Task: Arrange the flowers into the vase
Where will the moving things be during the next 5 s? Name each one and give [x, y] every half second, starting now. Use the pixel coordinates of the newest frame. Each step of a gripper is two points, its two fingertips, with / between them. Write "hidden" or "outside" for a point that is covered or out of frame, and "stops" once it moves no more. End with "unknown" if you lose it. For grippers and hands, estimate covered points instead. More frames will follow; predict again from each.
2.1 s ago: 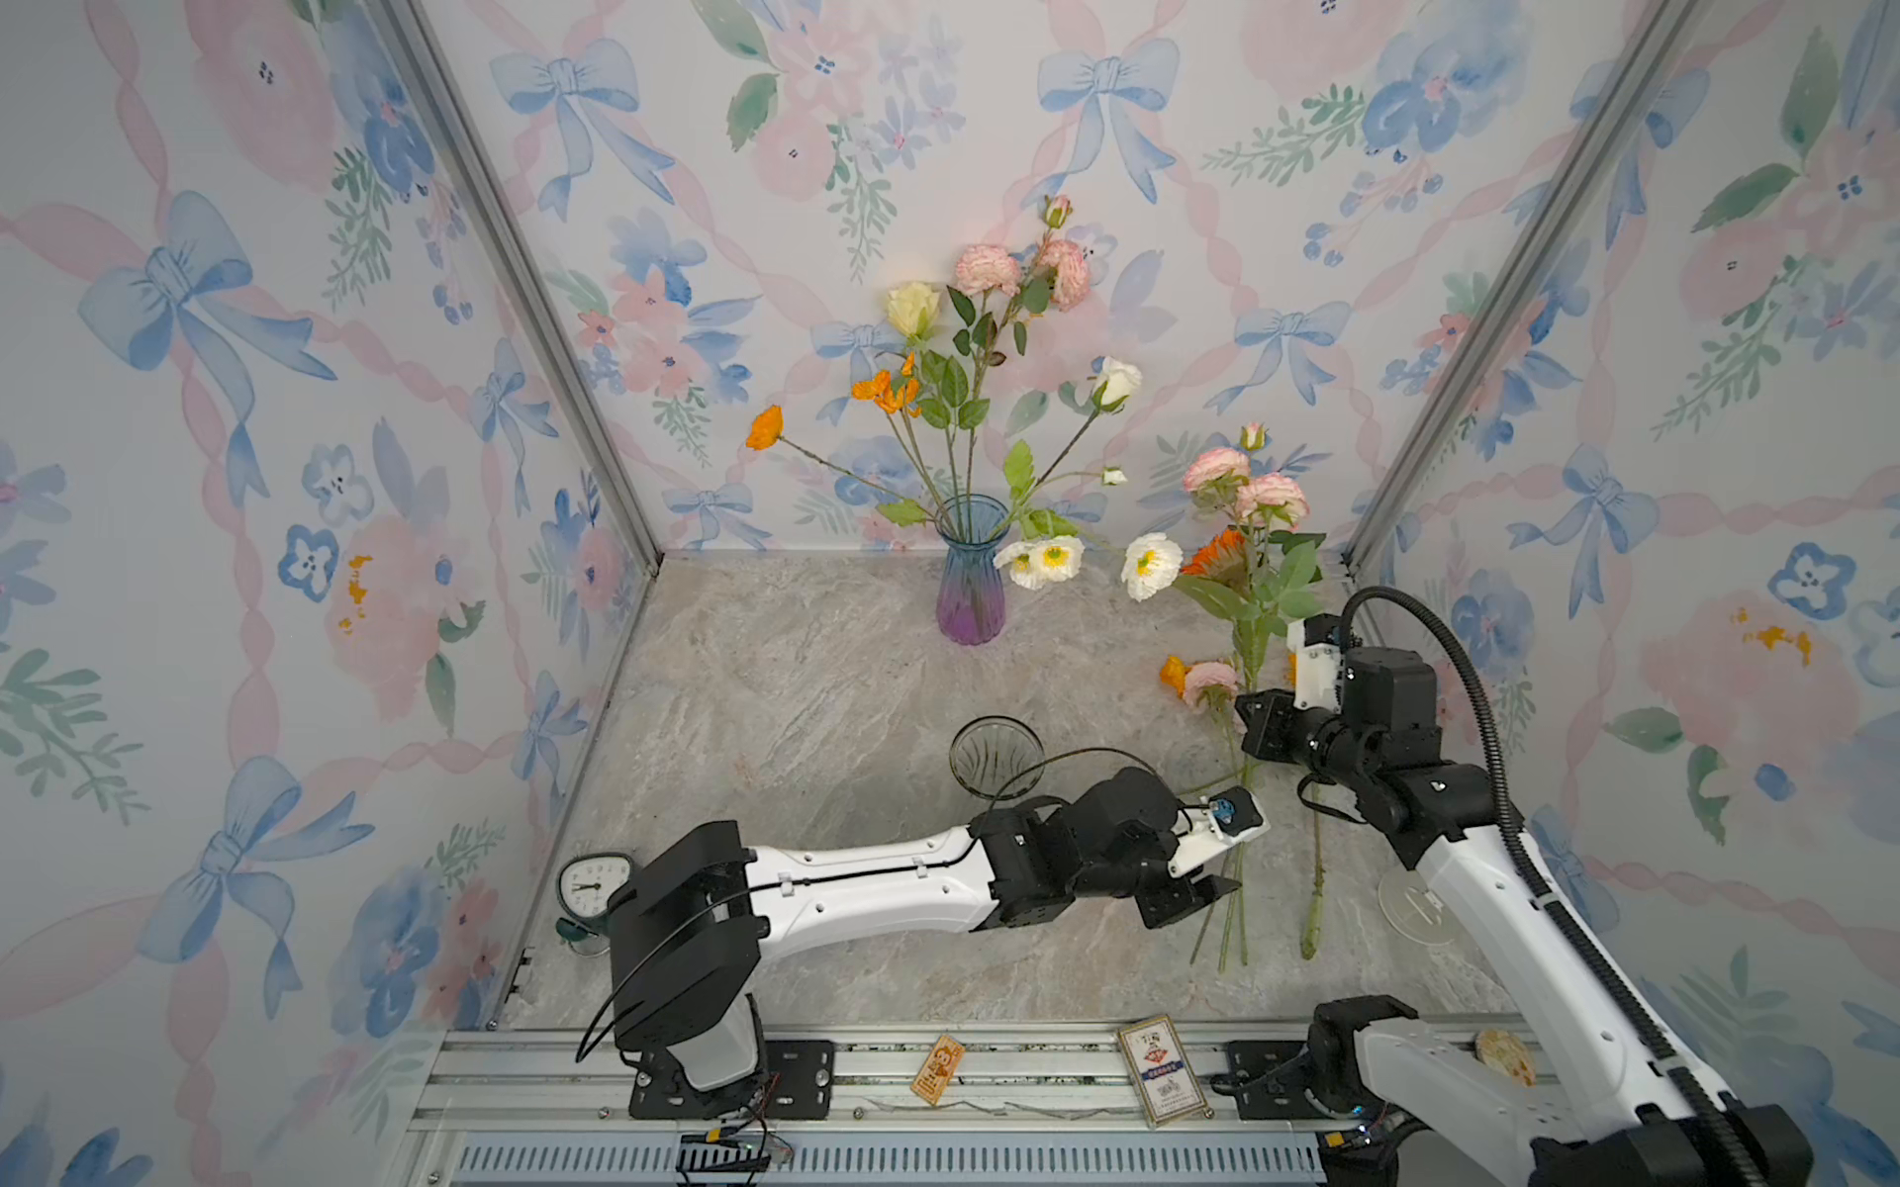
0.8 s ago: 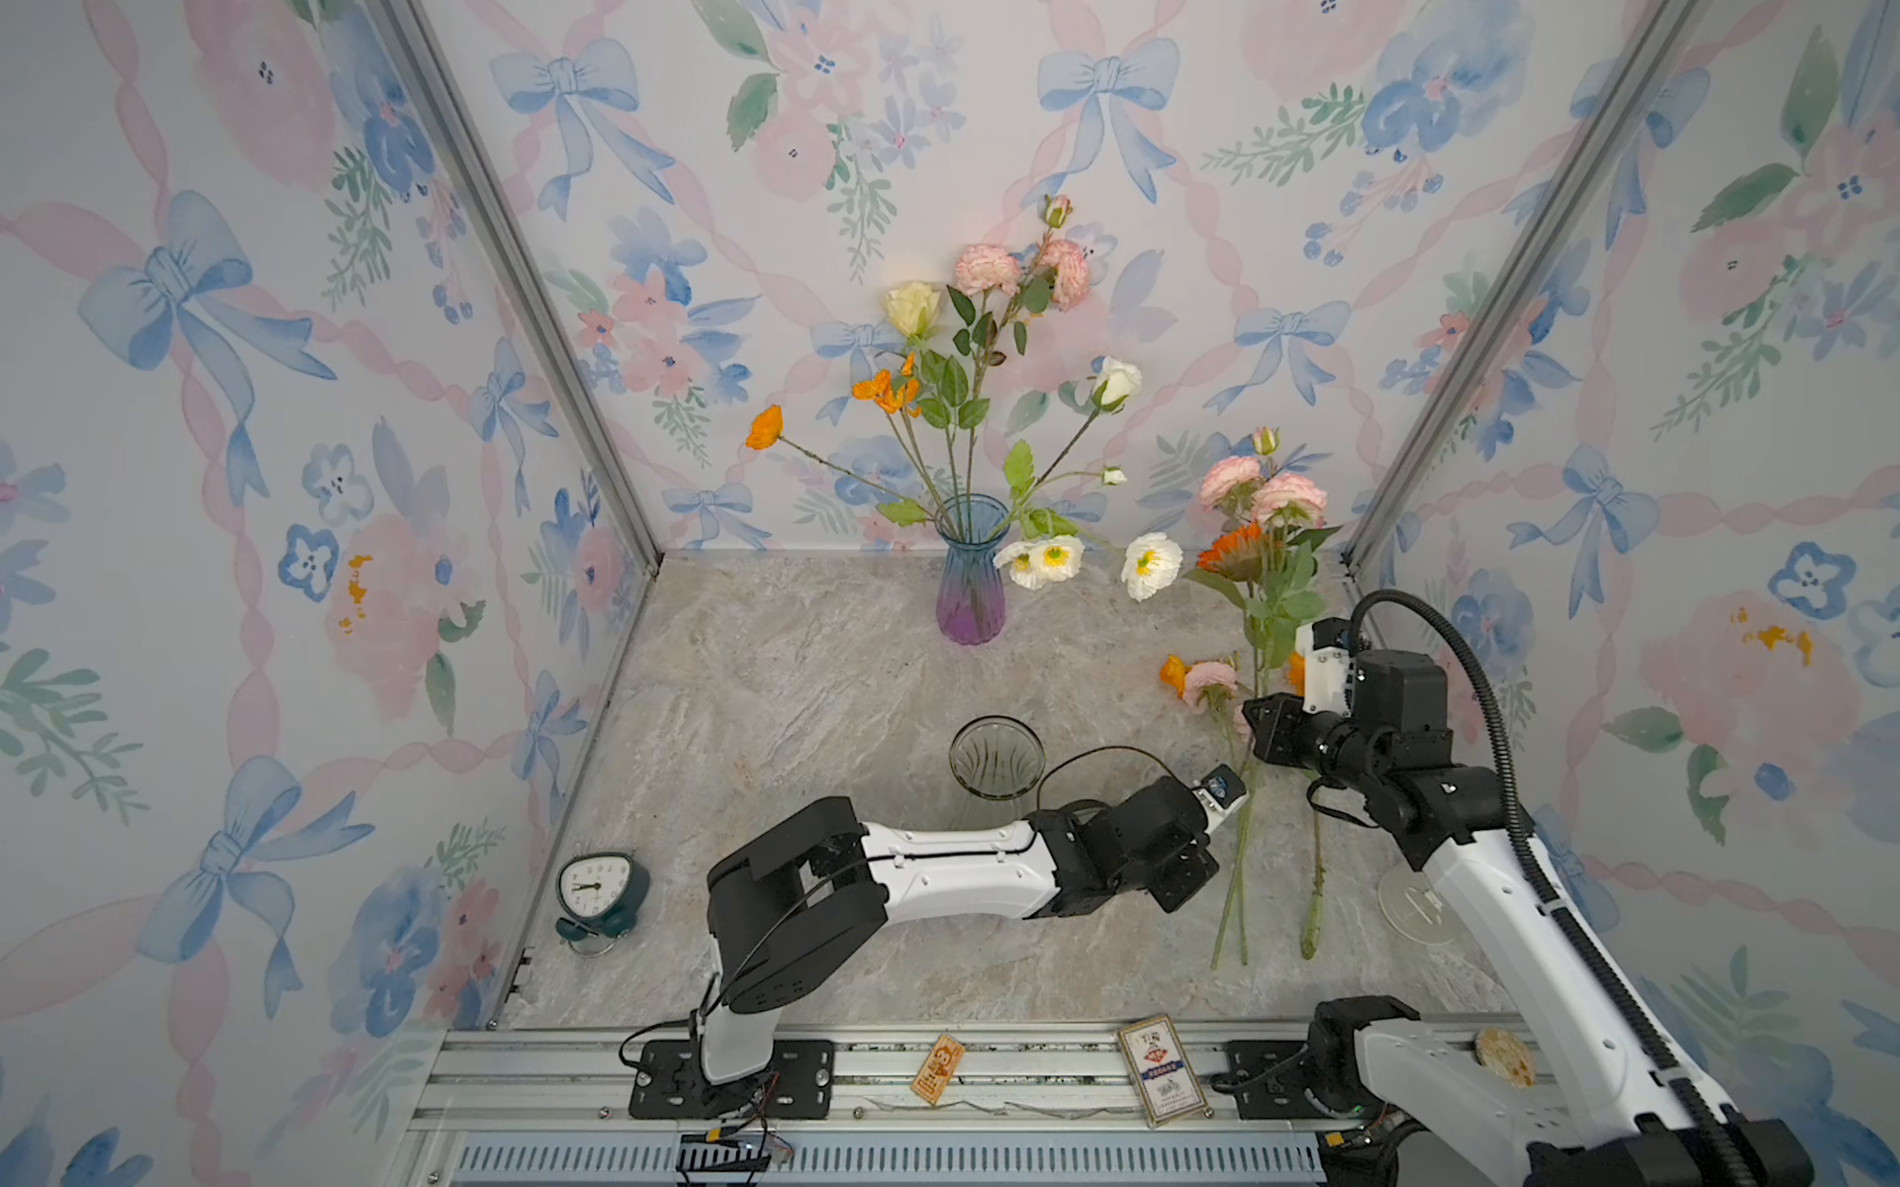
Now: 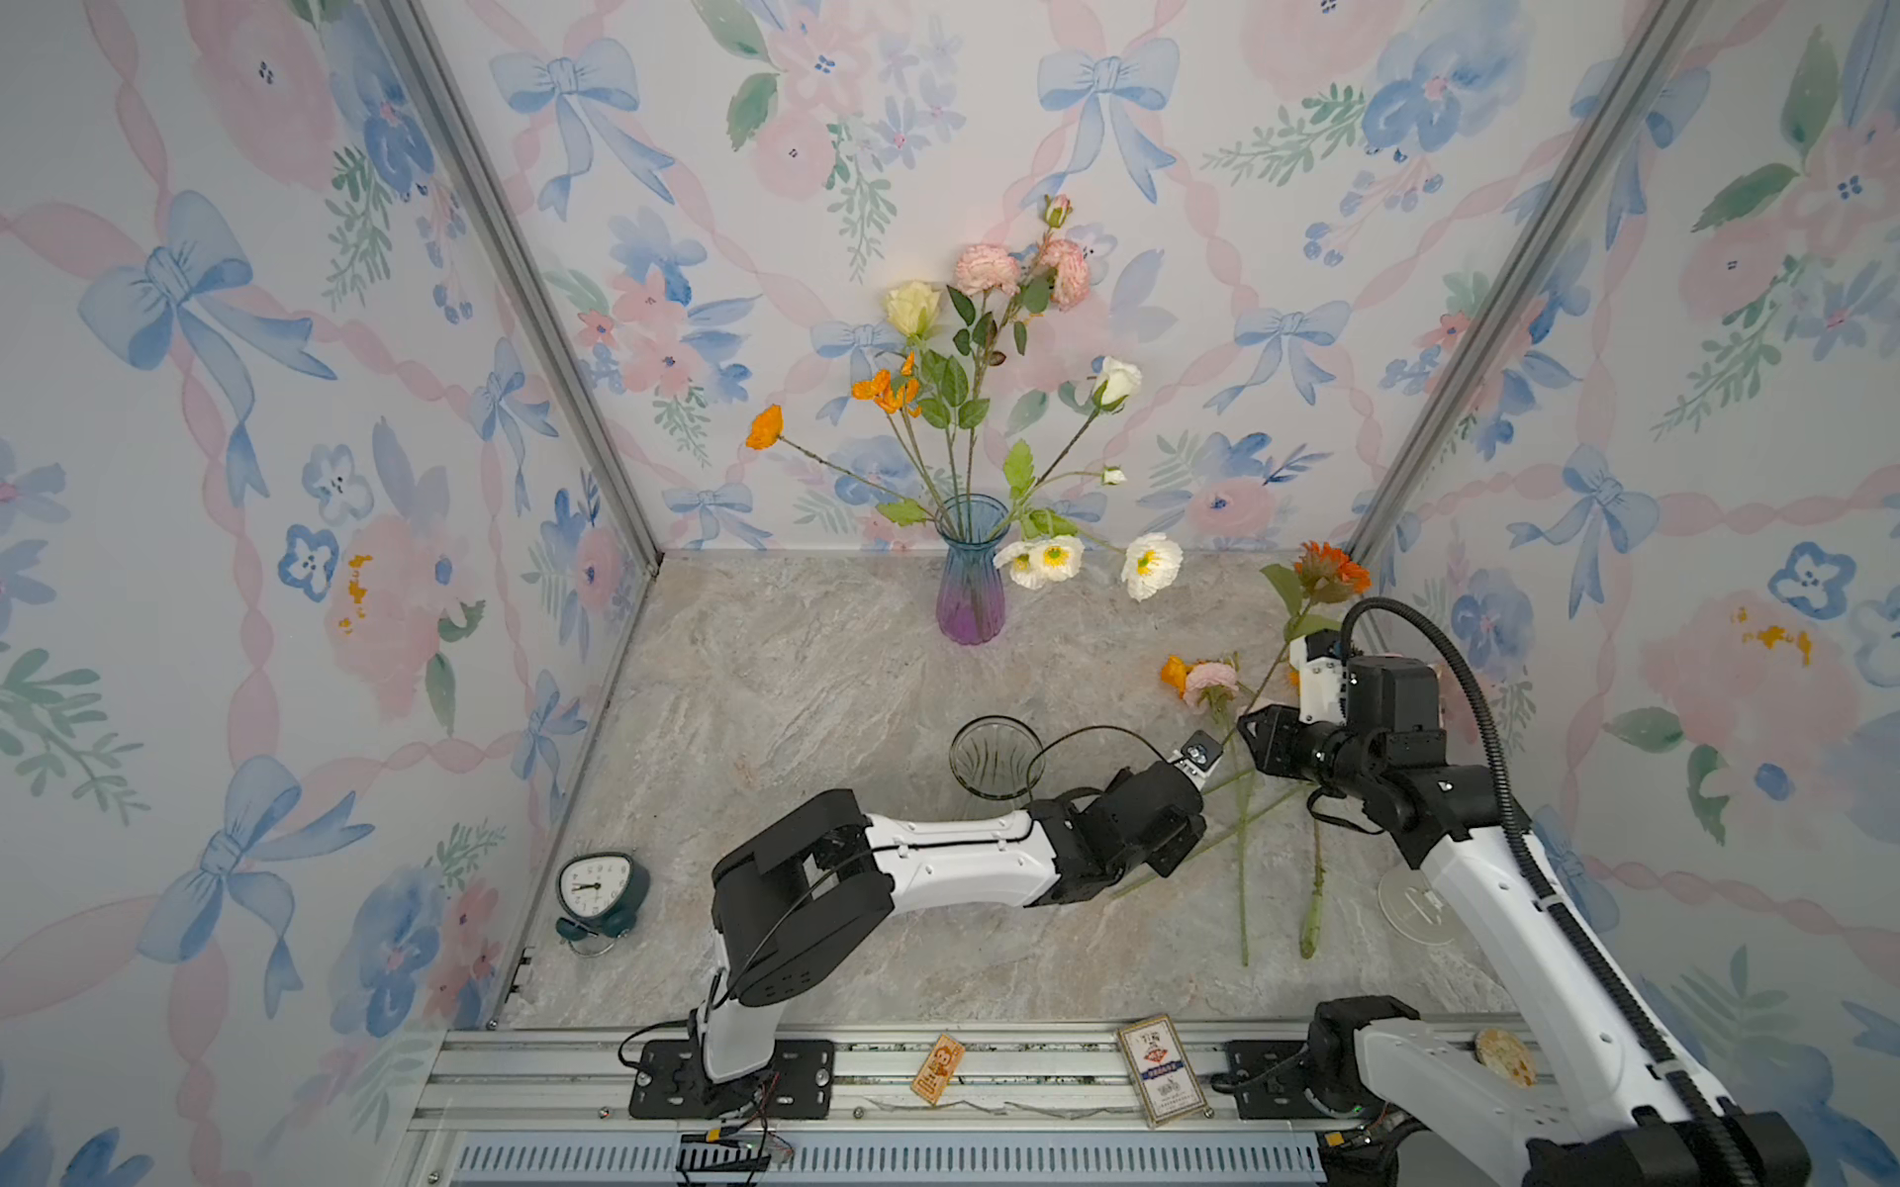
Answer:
orange gerbera: [1274, 677] [1274, 659] [1298, 656] [1315, 623] [1237, 569] [1136, 512] [1028, 520] [953, 580] [917, 654] [898, 667] [897, 665]
robot's left gripper: [1178, 795]/[1181, 797] [1182, 787]/[1185, 789] [1199, 798]/[1201, 800] [1188, 789]/[1239, 869] [1125, 745]/[1174, 842] [1011, 722]/[1085, 794] [934, 717]/[1018, 775] [930, 723]/[1014, 780] [929, 725]/[1012, 781] [988, 731]/[1060, 801] [1145, 770]/[1173, 872]
robot's right gripper: [1239, 723]/[1256, 726] [1244, 721]/[1268, 725] [1238, 719]/[1256, 723] [1257, 705]/[1259, 705] [1265, 658]/[1267, 657] [1093, 617]/[1094, 614] [998, 636]/[999, 634] [967, 697]/[968, 695] [956, 721]/[965, 702] [1022, 738]/[1062, 689] [1216, 727]/[1278, 750]

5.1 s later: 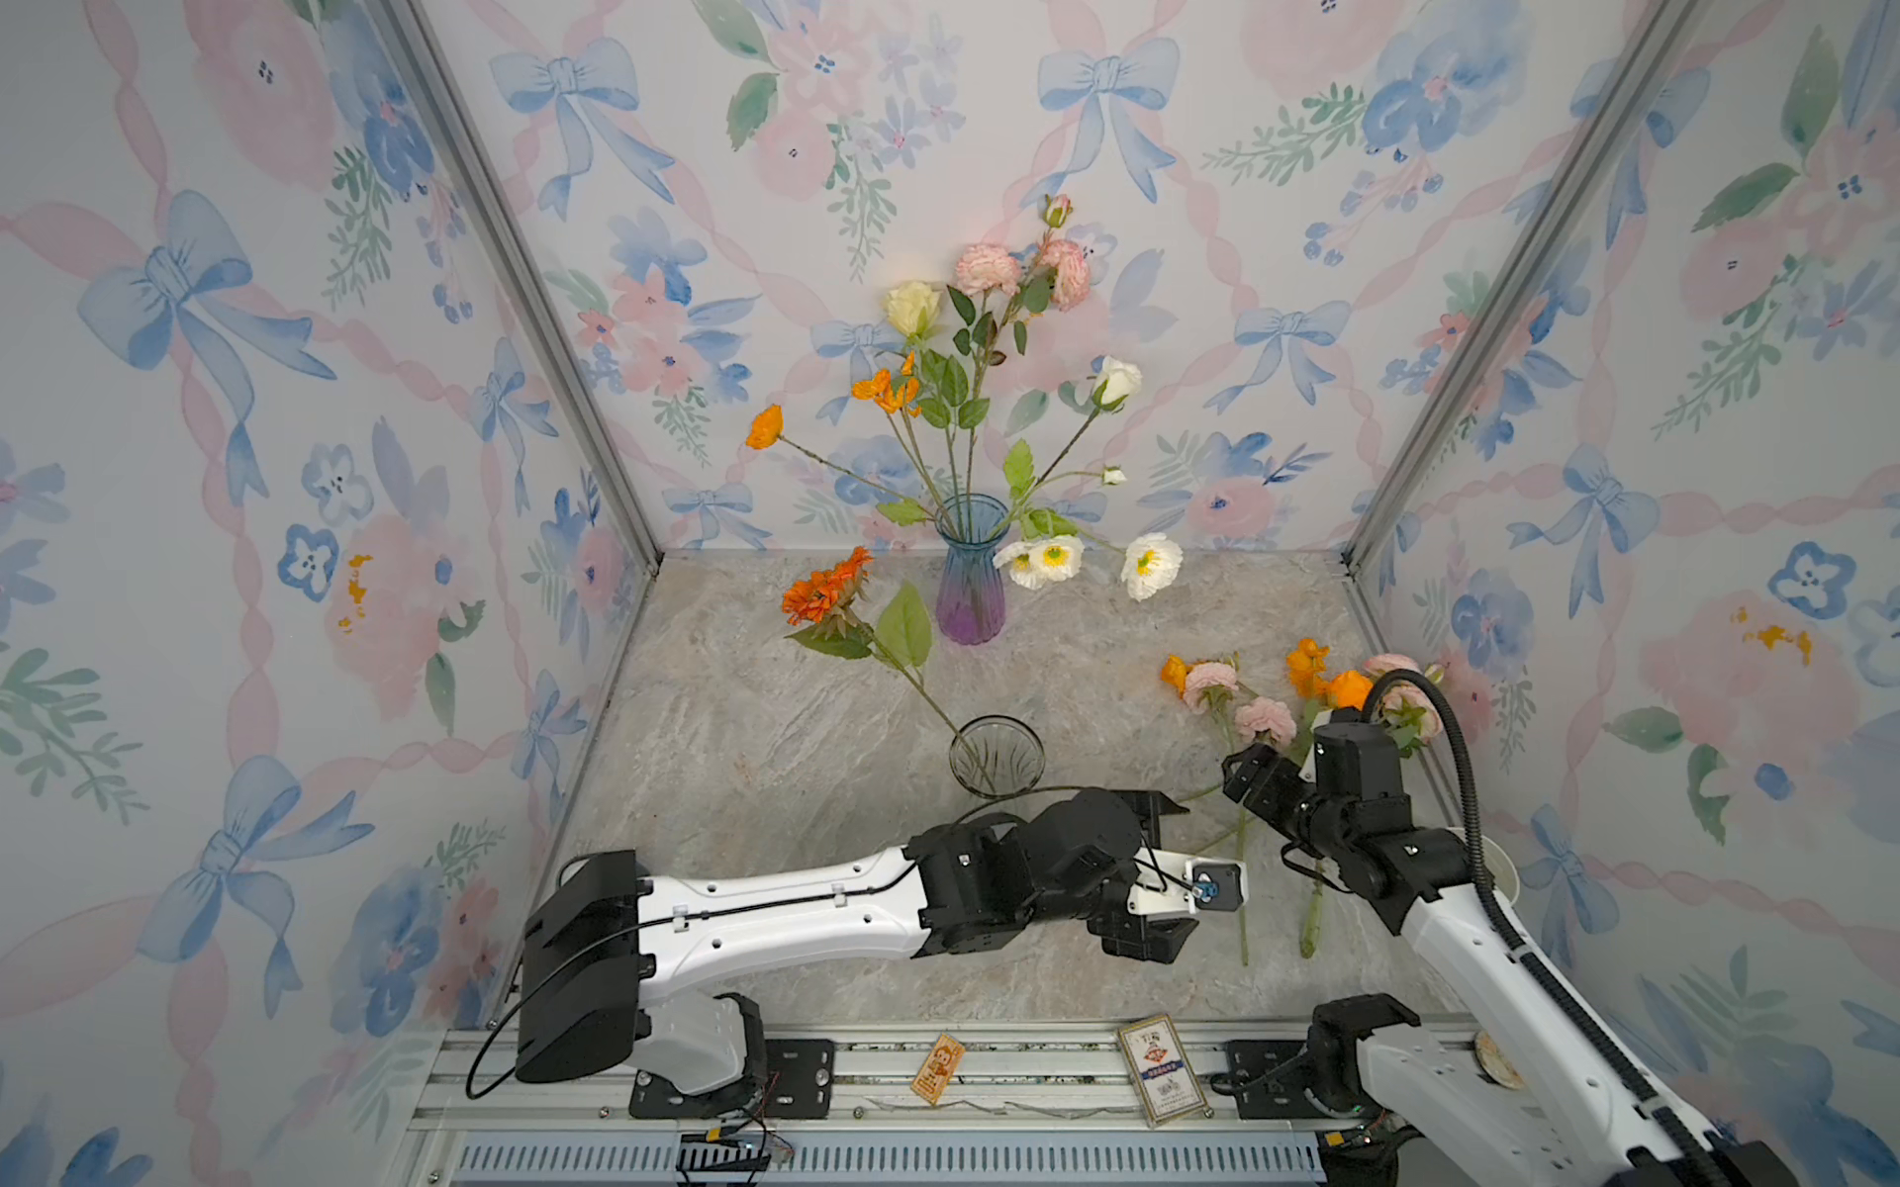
leafy pink rose spray: [1330, 760] [1330, 760] [1330, 759] [1329, 747] [1356, 650] [1383, 524] [1374, 392] [1202, 364] [1037, 429] [995, 489] [952, 550]
robot's left gripper: [1184, 813]/[1191, 917] [1193, 873]/[1173, 968] [1180, 883]/[1155, 974] [1179, 886]/[1154, 977] [1179, 879]/[1156, 972] [1181, 824]/[1179, 927] [1012, 712]/[1086, 795] [947, 729]/[1029, 790] stops
robot's right gripper: [1226, 762]/[1279, 799] [1245, 802]/[1274, 843] [1260, 809]/[1273, 828] [1262, 808]/[1264, 810] [1281, 726]/[1283, 728] [1284, 664]/[1286, 664] [1233, 607]/[1235, 606] [1077, 594]/[1078, 592] [992, 637]/[994, 635] [964, 692]/[965, 690] [964, 718]/[965, 716]

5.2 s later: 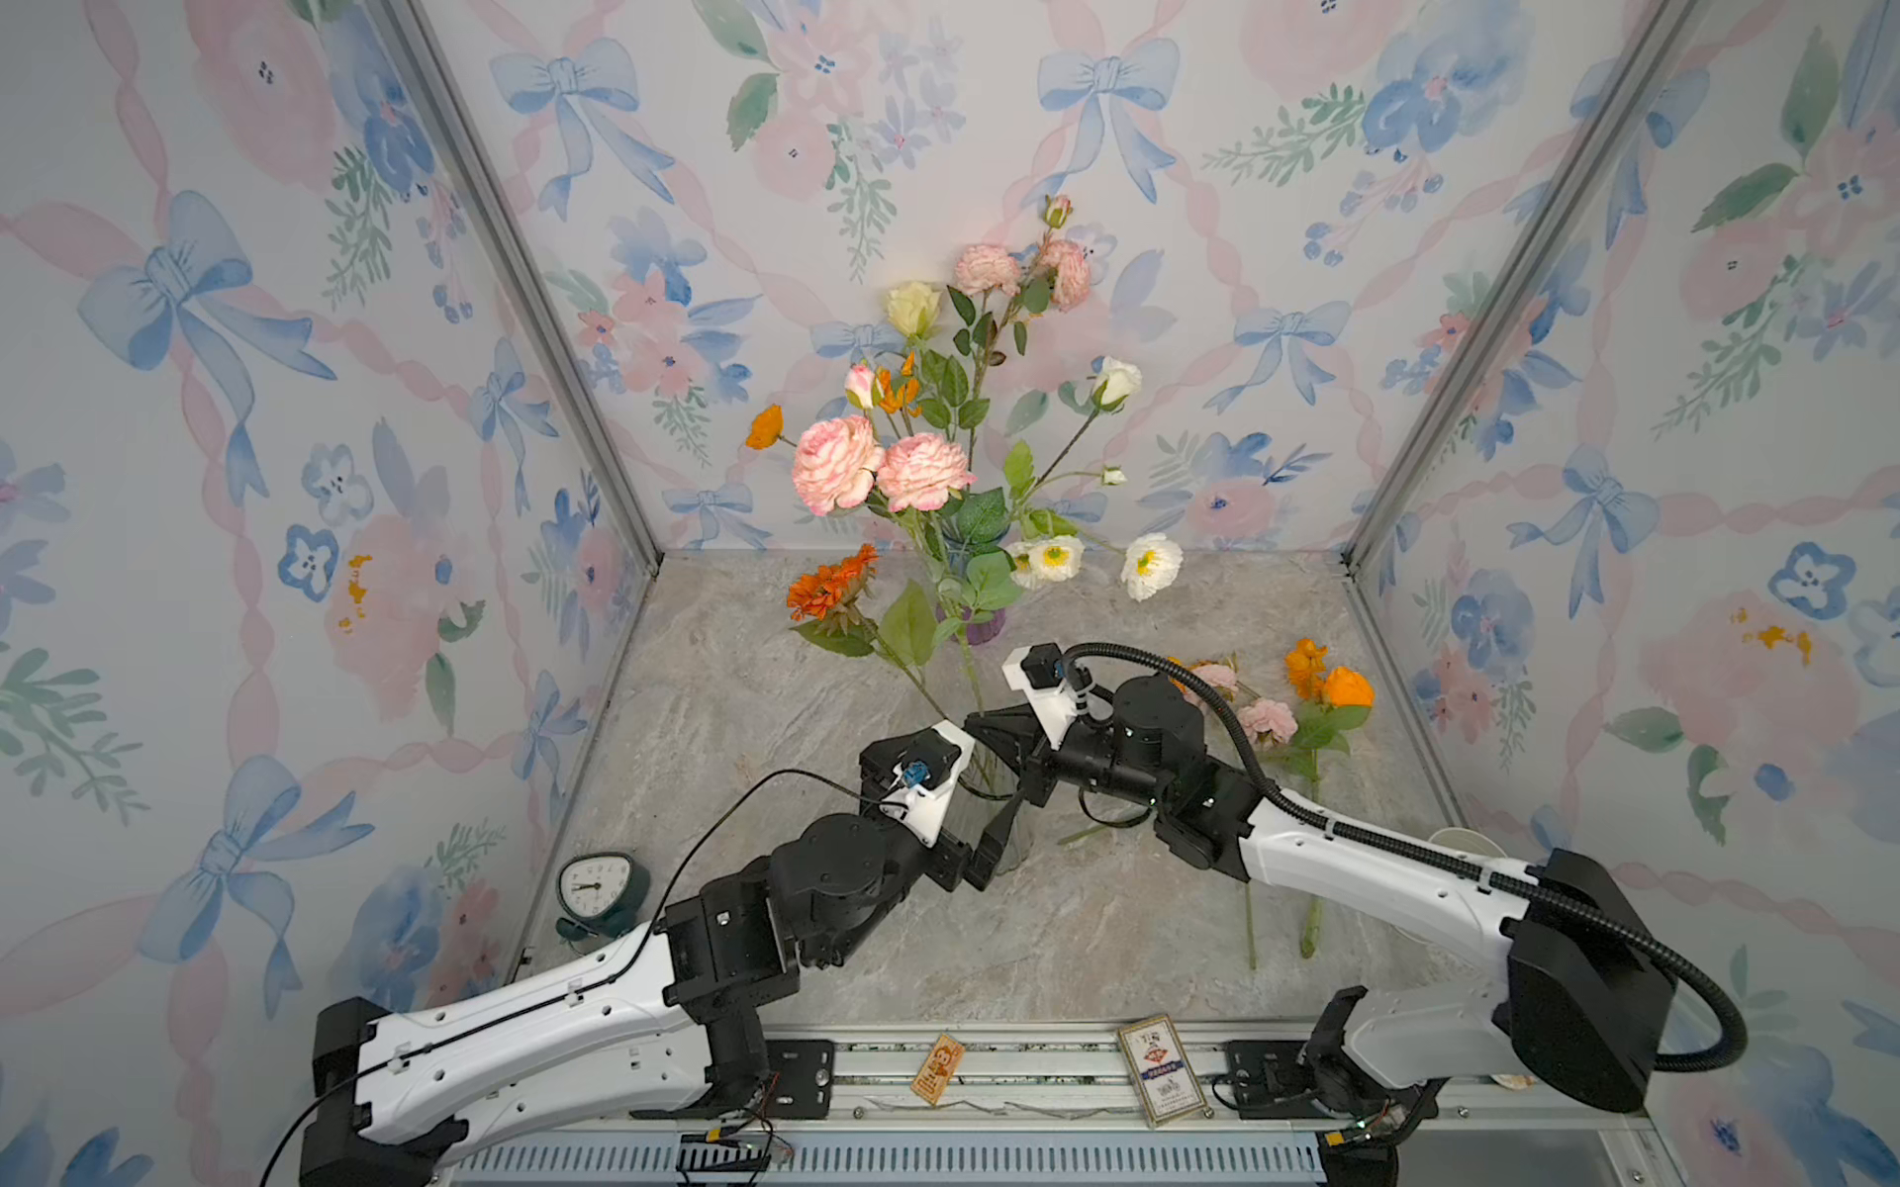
orange rose: [1259, 754] [1259, 754] [1259, 754] [1259, 754] [1259, 754] [1259, 754] [1259, 754] [1254, 749] [1272, 689] [1356, 574] [1388, 486]
robot's left gripper: [939, 731]/[1022, 790] [945, 735]/[1026, 796] [968, 745]/[1042, 815] [1118, 779]/[1143, 882] [1167, 812]/[1163, 907] [1163, 835]/[1157, 929] [1160, 850]/[1151, 943] [1162, 854]/[1152, 948] [1159, 852]/[1149, 945] [1105, 746]/[1123, 844] [951, 722]/[1012, 808]
robot's right gripper: [966, 725]/[968, 722] [967, 731]/[972, 724] [1000, 742]/[1032, 699] [1141, 740]/[1201, 735] [1186, 763]/[1239, 800] [1179, 780]/[1216, 812] [1193, 785]/[1216, 806] [1203, 775]/[1214, 786] [1214, 750]/[1216, 752] [1260, 669]/[1263, 669] [1224, 585]/[1227, 584]

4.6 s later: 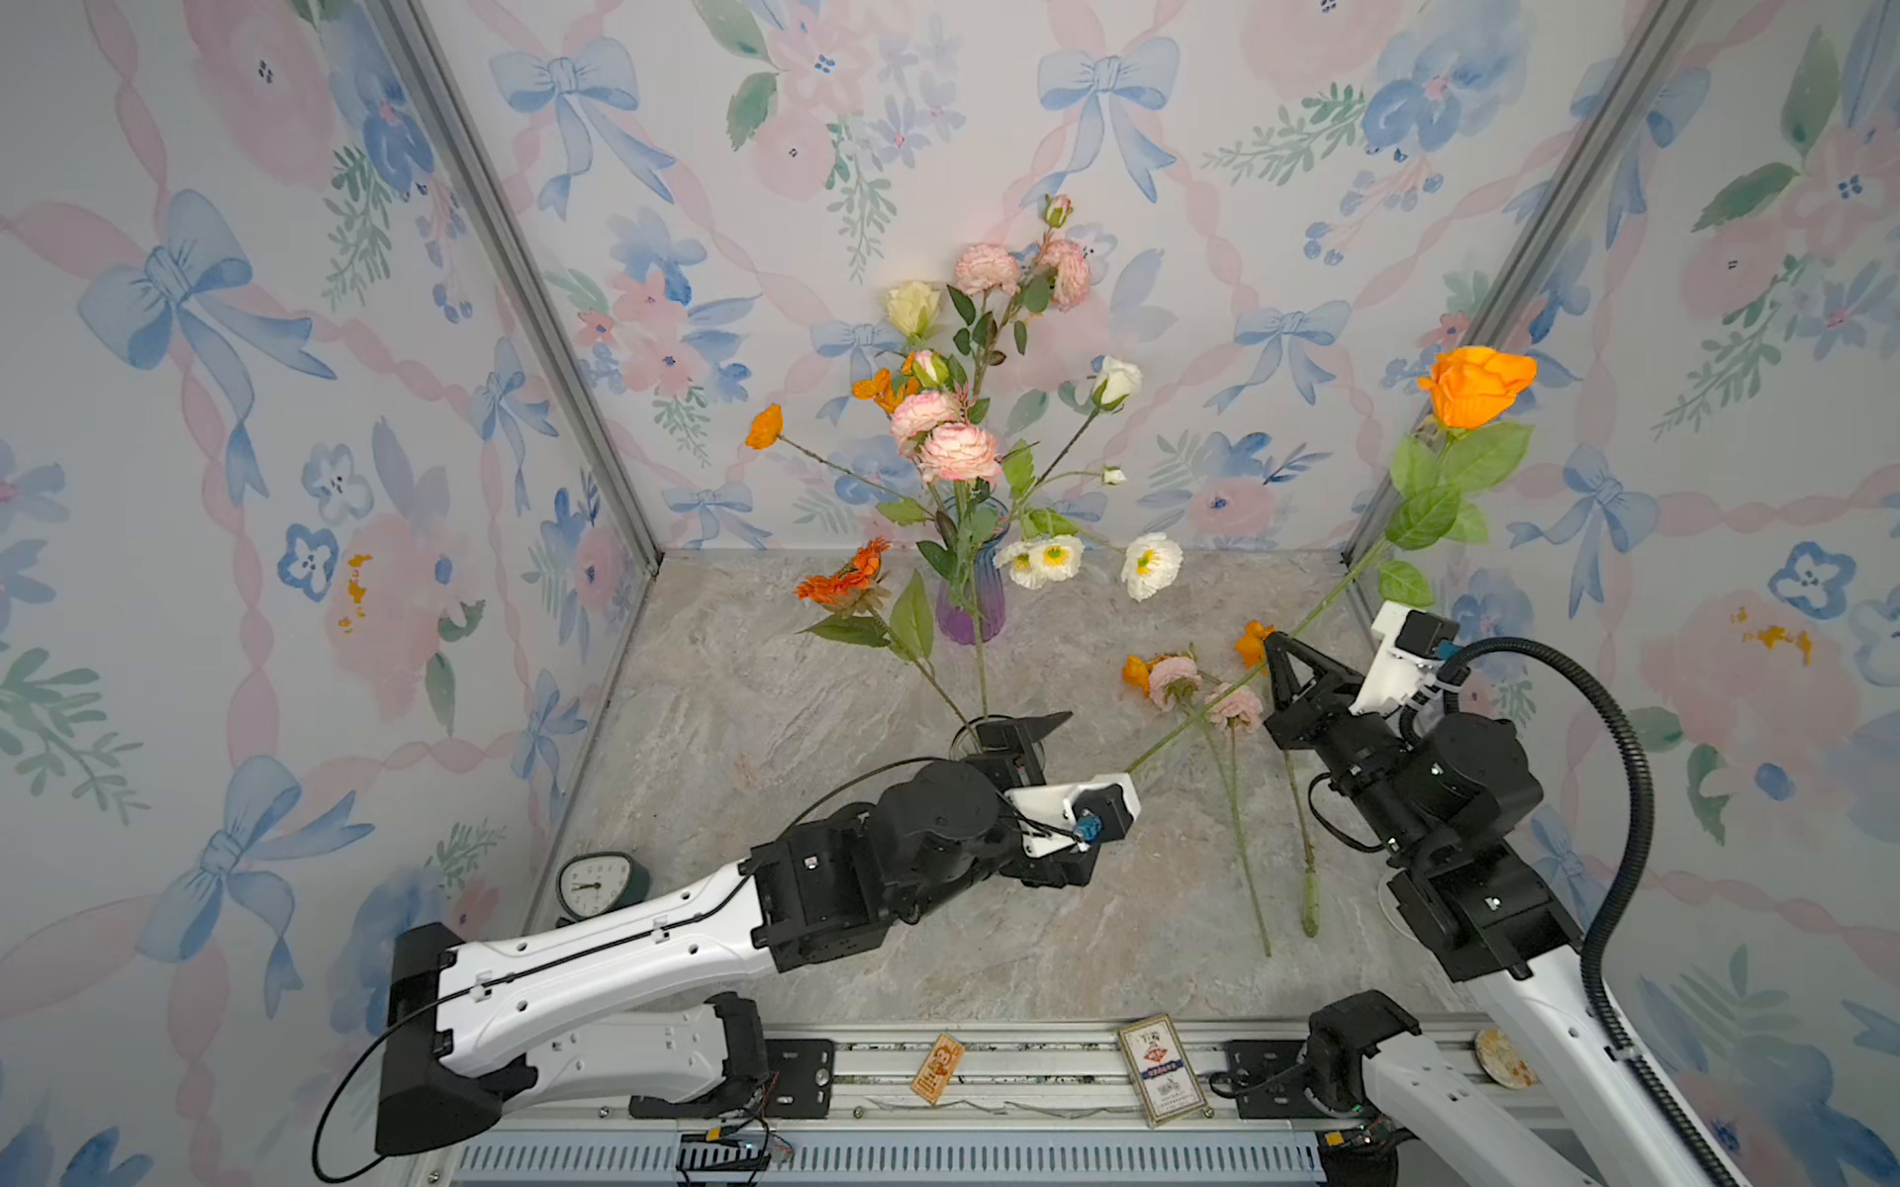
orange rose: [1383, 540] [1339, 492] [1153, 517] [1060, 563] [1041, 591] [1038, 610] [1058, 616] stops
white poppy spray: [1057, 540] [1057, 540] [1057, 540] [1057, 540] [1057, 540] [1067, 538] [1103, 528] stops
robot's left gripper: [1067, 717]/[1104, 817] [939, 729]/[1000, 811] [936, 725]/[998, 807] [939, 726]/[1000, 808] [941, 724]/[1000, 806] [943, 725]/[1001, 807] [948, 728]/[1004, 811] [1020, 729]/[1060, 824] [1149, 781]/[1155, 881] [1148, 822]/[1146, 923] [1148, 822]/[1146, 923]
robot's right gripper: [1270, 637]/[1273, 637] [1174, 582]/[1176, 581] [1067, 618]/[1070, 616] [1024, 661]/[1026, 659] [1001, 707]/[1003, 706] [1000, 719]/[1009, 714] [1009, 727]/[1044, 707] [1111, 755]/[1164, 734] [1204, 791]/[1250, 799] [1207, 817]/[1241, 823] [1210, 820]/[1230, 824]

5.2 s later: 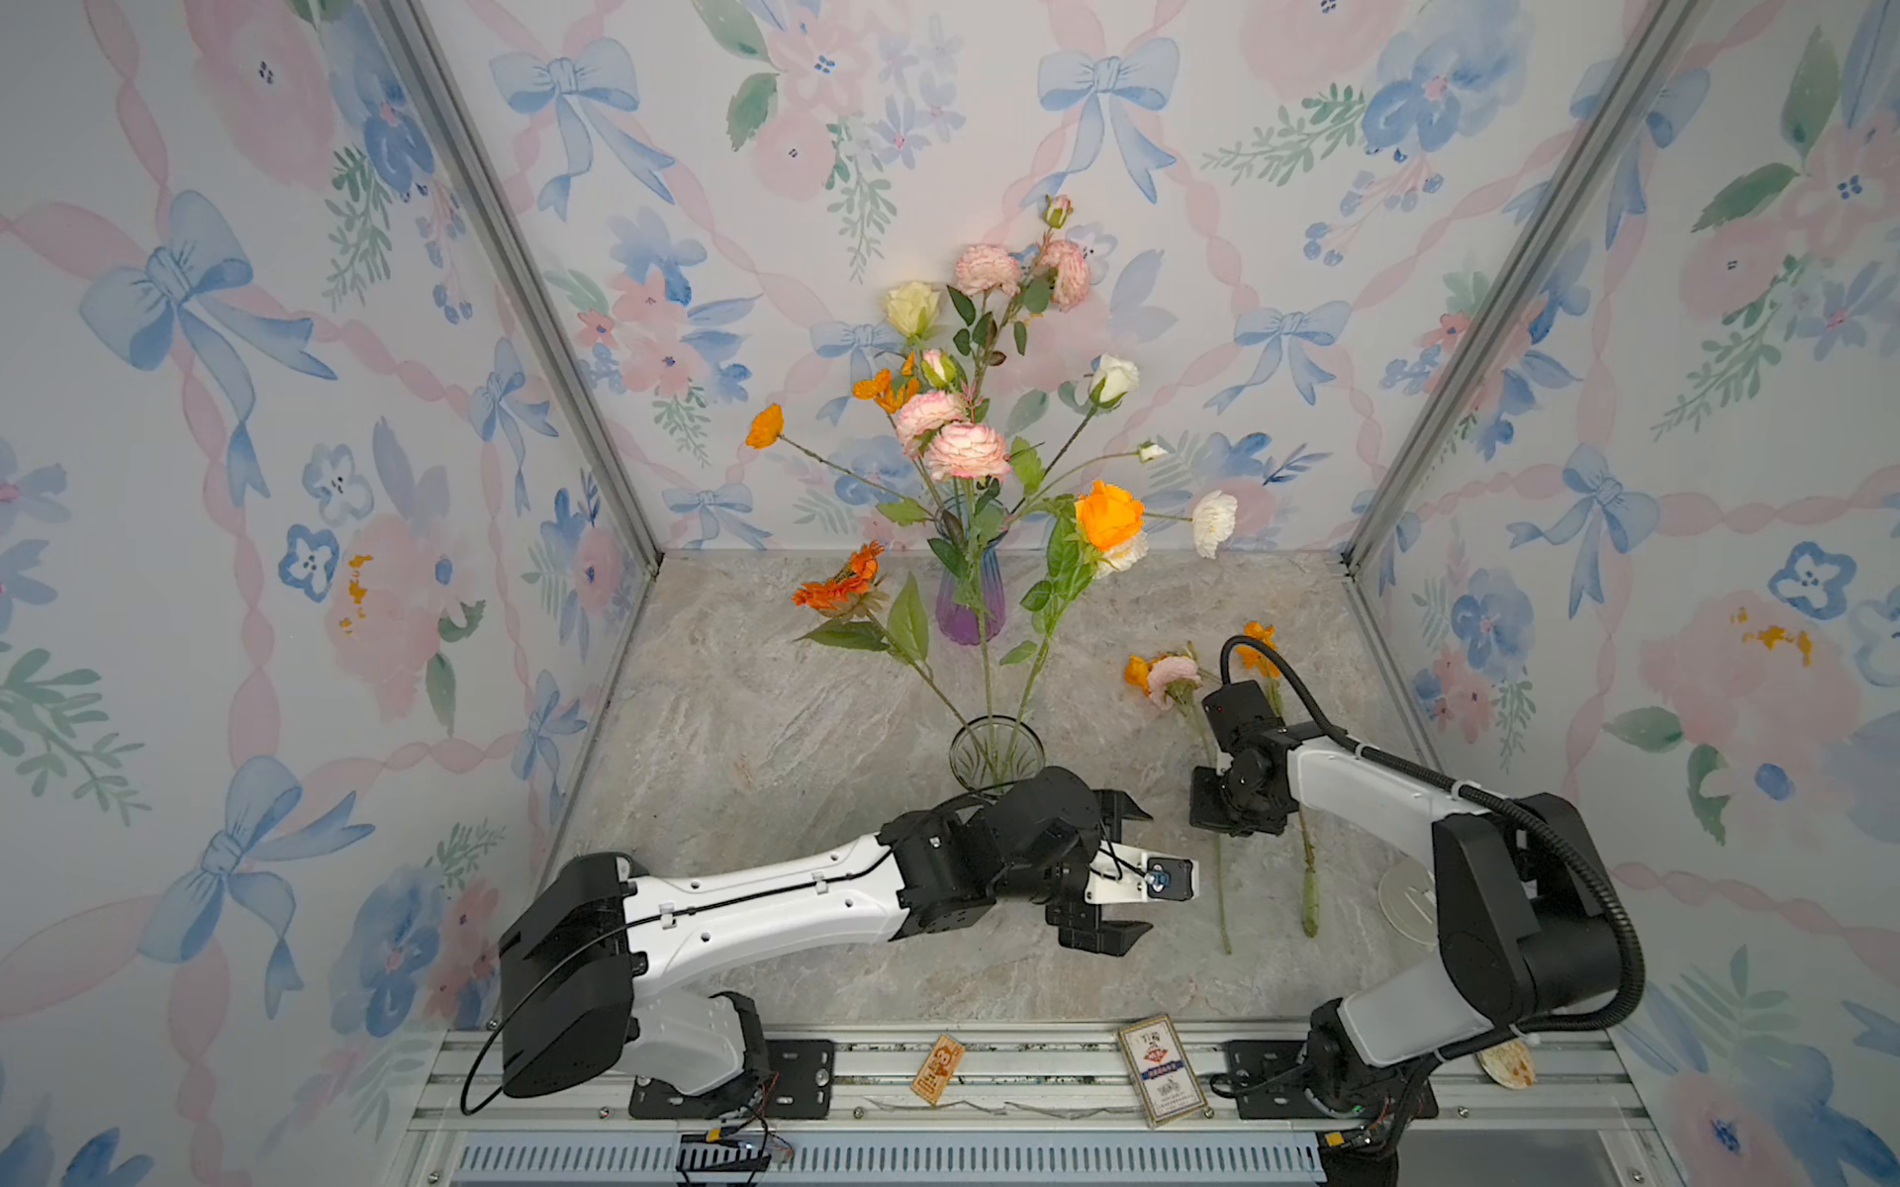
pink ranunculus spray: [1208, 757] [1202, 683] [1241, 560] [1220, 508] [995, 561] [918, 613] [882, 676] [876, 712] [883, 741] [902, 748] [902, 748]
robot's left gripper: [1147, 822]/[1146, 922] [1124, 776]/[1132, 878] [1070, 724]/[1099, 837] [971, 737]/[1024, 840] [913, 756]/[975, 845] [933, 758]/[988, 846] [935, 759]/[989, 848] [942, 763]/[993, 855] [953, 771]/[999, 866] [1008, 761]/[1044, 862] [1124, 717]/[1155, 815]
robot's right gripper: [1213, 820]/[1216, 821] [1197, 754]/[1199, 755] [1221, 682]/[1224, 682] [1183, 646]/[1186, 644] [1012, 672]/[1014, 669] [955, 708]/[957, 705] [945, 742]/[946, 739] [955, 766]/[957, 760] [953, 774]/[965, 746] [1027, 746]/[1076, 687] [1265, 719]/[1344, 745]

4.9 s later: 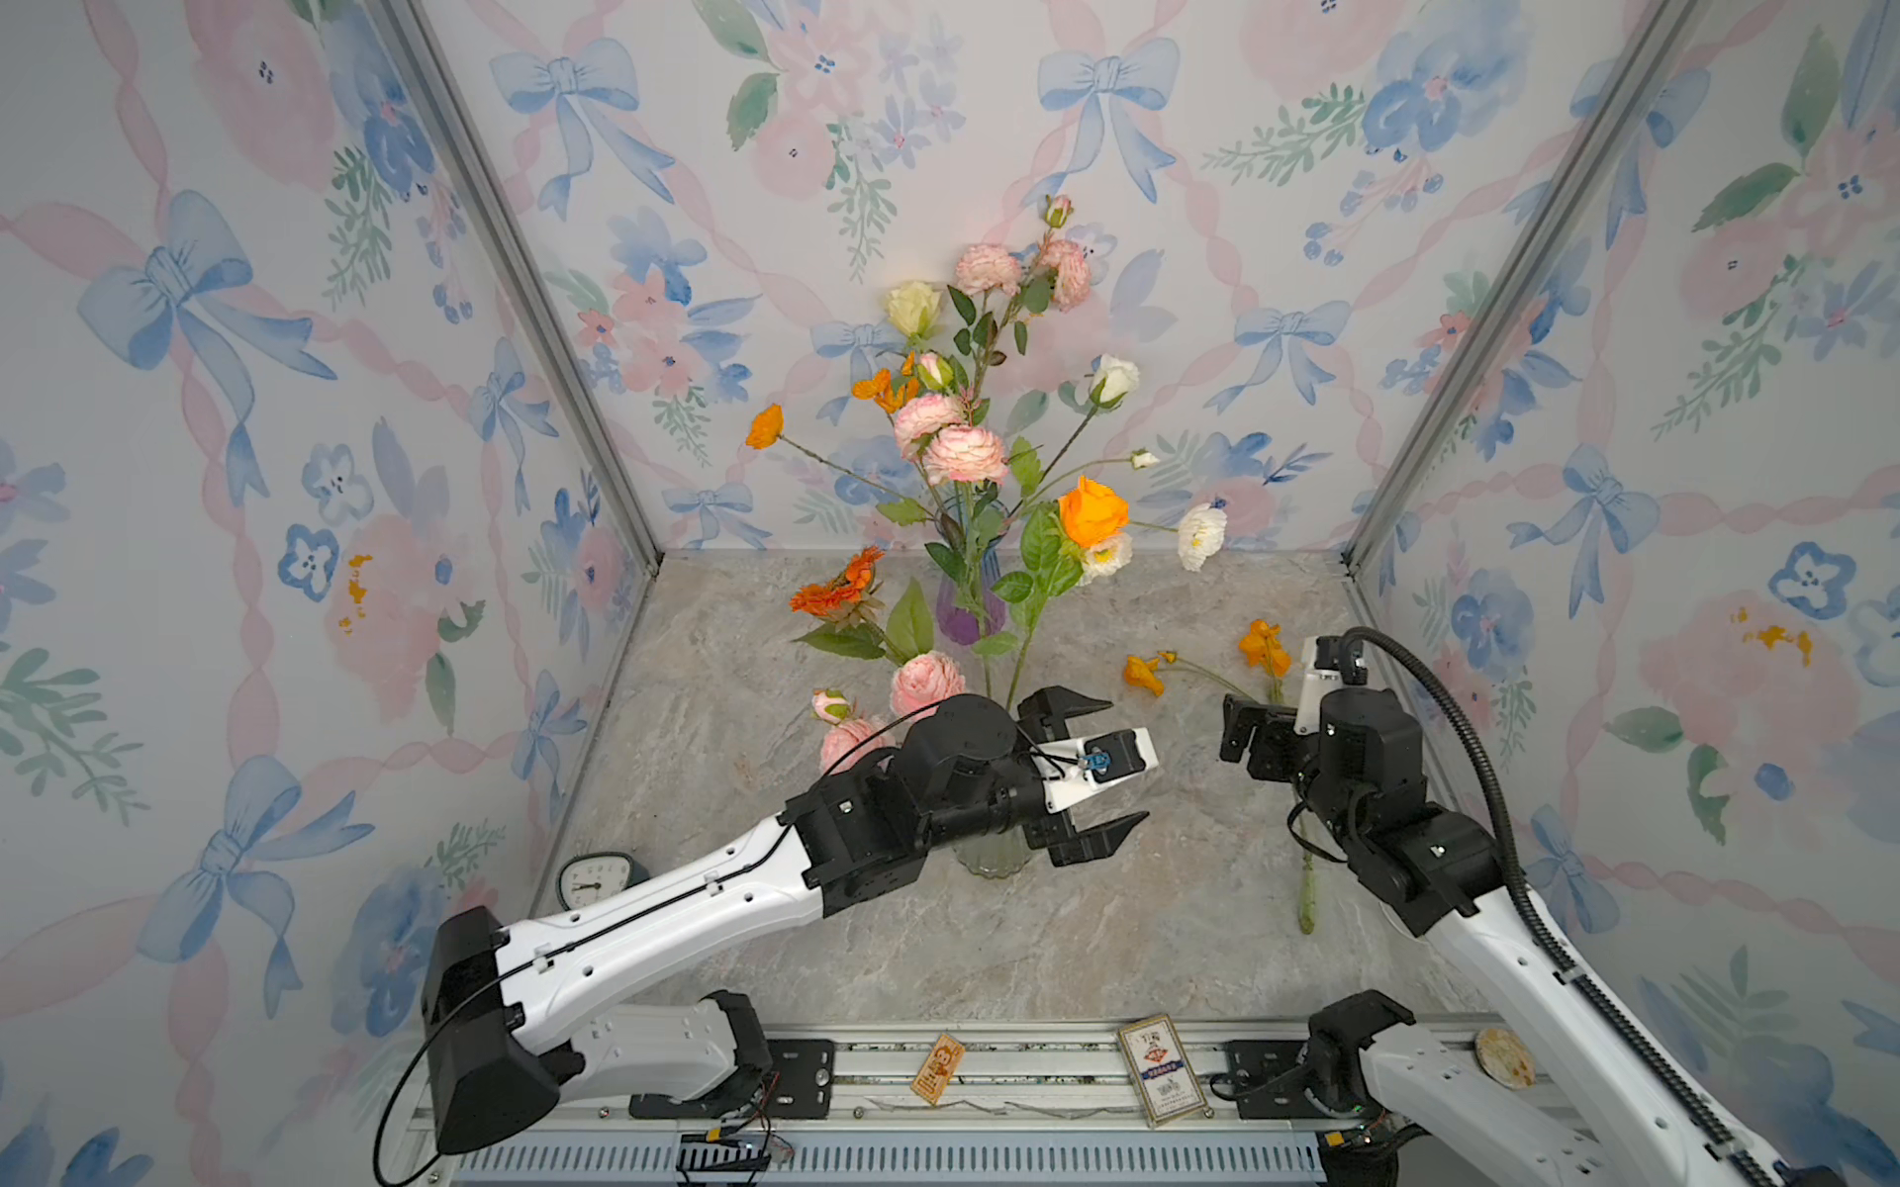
orange poppy spray: [1256, 742] [1256, 742] [1256, 742] [1253, 719] [1264, 645] [1269, 554] [1226, 524] [1110, 548] [1066, 583] [1006, 644] [1008, 676]
robot's left gripper: [1107, 708]/[1141, 811] [1127, 778]/[1152, 876] [1130, 770]/[1156, 869] [1130, 770]/[1156, 869] [1116, 756]/[1146, 859] [1063, 720]/[1097, 827] [1037, 701]/[1075, 805] [1020, 689]/[1062, 792] stops
robot's right gripper: [1226, 700]/[1310, 709] [1267, 755]/[1314, 775] [1269, 754]/[1300, 765] [1272, 761]/[1275, 762] [1264, 702]/[1267, 703] [1250, 621]/[1253, 621] [1142, 594]/[1146, 593] [1065, 605]/[1069, 604] [1053, 639]/[1057, 638] [1023, 671]/[1034, 668] [1028, 690]/[1048, 683]

